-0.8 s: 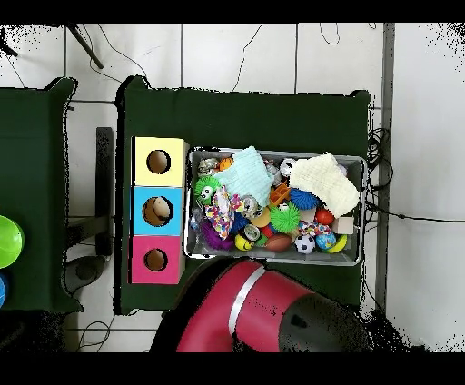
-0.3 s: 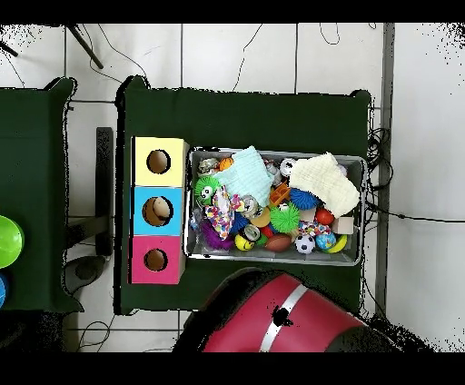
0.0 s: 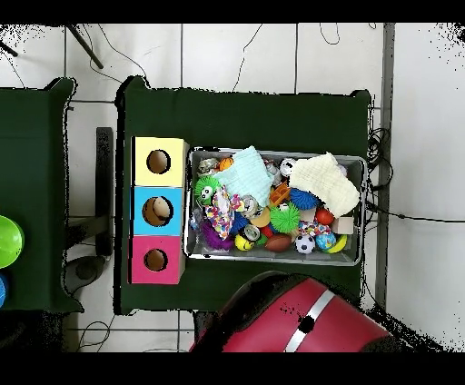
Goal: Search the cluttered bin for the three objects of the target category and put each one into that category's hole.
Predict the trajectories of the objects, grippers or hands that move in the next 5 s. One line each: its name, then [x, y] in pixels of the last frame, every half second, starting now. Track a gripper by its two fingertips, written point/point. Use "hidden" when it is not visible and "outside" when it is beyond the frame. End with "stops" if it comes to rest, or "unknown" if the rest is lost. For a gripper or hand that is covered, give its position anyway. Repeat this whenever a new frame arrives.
gripper: [290, 336]/[290, 336] [289, 335]/[289, 335] [290, 336]/[290, 336] [293, 335]/[293, 335] [295, 334]/[295, 334] [303, 333]/[303, 333] [316, 337]/[316, 337] [319, 343]/[319, 343] [319, 343]/[319, 343] [316, 345]/[316, 345] [313, 343]/[313, 343]

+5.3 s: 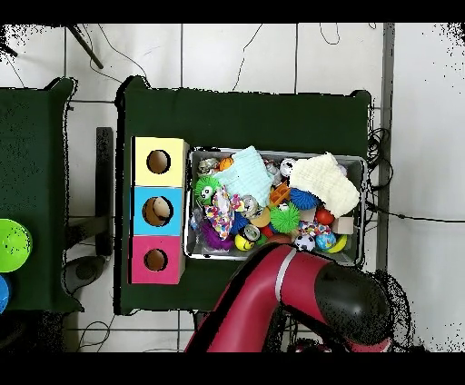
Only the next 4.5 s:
gripper: [310, 339]/[310, 339] [306, 337]/[306, 337] [301, 335]/[301, 335] [293, 331]/[293, 331] [286, 324]/[286, 324] [285, 318]/[285, 318] [284, 322]/[284, 322] [286, 332]/[286, 332] [294, 339]/[294, 339] [300, 343]/[300, 343]

